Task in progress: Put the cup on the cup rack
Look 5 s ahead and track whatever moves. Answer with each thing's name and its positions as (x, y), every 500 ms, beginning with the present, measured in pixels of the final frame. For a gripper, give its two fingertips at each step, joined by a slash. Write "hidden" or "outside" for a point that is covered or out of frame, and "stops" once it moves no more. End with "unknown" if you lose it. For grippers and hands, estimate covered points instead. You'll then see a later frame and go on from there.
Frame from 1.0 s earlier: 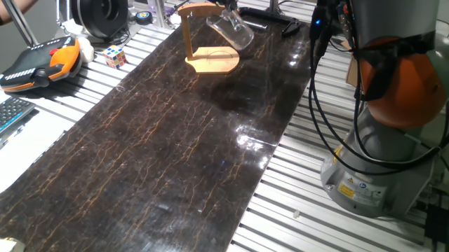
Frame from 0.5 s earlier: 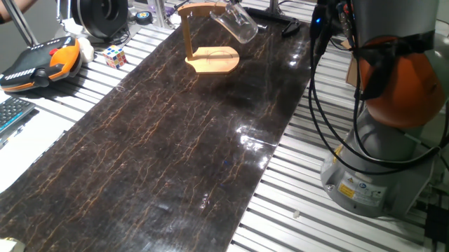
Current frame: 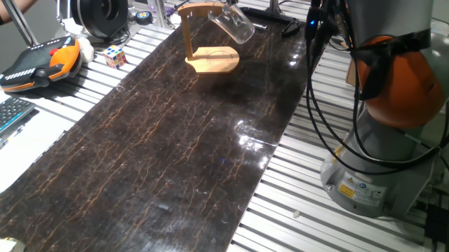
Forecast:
clear glass mug: (232, 23) (230, 24) (228, 26) (227, 27) (227, 28) (225, 29) (223, 30) (222, 31) (224, 30) stops
gripper: (232, 3)/(233, 3) (228, 7)/(229, 7) (225, 10)/(226, 9) (221, 12)/(223, 12) (220, 14)/(222, 13) (216, 16)/(218, 15) (214, 17)/(217, 16) (213, 18)/(218, 16) (213, 18)/(221, 15) (205, 14)/(205, 13) (194, 19)/(194, 19)

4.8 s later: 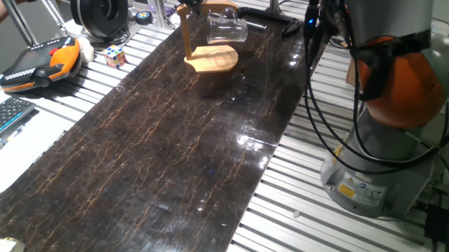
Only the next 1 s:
gripper: (197, 14)/(197, 14) (191, 29)/(191, 29) (186, 35)/(186, 35)

